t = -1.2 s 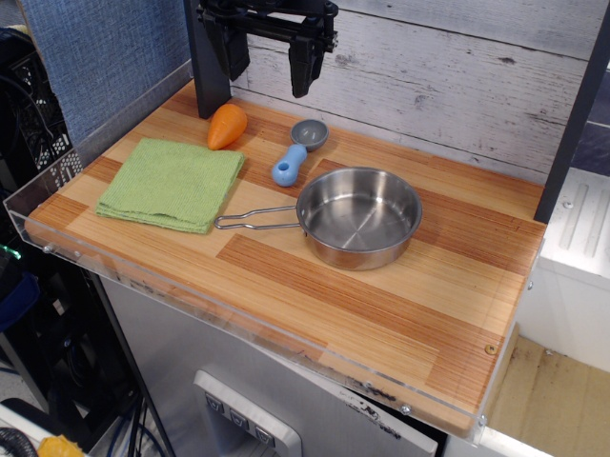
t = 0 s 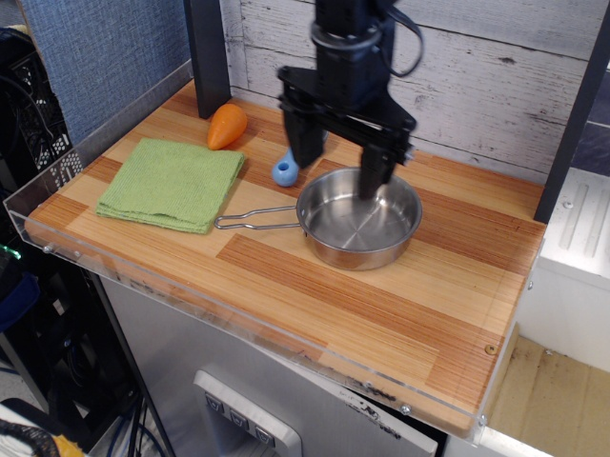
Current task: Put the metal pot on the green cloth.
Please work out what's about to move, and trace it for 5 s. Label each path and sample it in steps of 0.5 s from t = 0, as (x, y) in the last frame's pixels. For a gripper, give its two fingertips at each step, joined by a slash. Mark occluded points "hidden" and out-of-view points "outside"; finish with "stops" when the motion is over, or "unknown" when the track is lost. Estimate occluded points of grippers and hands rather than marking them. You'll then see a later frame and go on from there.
metal pot with wire handle: (355, 218) (355, 218) (356, 217) (357, 217) (330, 218) (245, 128) (174, 90) (135, 127) (134, 152) (135, 164) (141, 168)
black robot gripper: (305, 166)/(368, 197) (329, 192)/(380, 221) (352, 217)/(391, 244) (376, 243)/(403, 268) (357, 254)/(369, 268) (287, 152)/(300, 163) (225, 107)/(239, 114) (185, 143)/(199, 149) (181, 169)/(196, 176) (179, 180)/(194, 187) (175, 152)/(206, 160)

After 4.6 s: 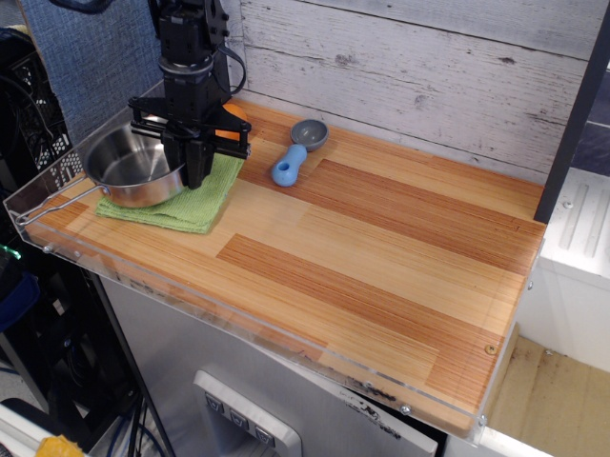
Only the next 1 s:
metal pot with wire handle: (136, 165) (142, 169) (148, 173)
black robot gripper: (180, 181)/(194, 188) (173, 145)/(209, 153) (167, 109)/(224, 119)

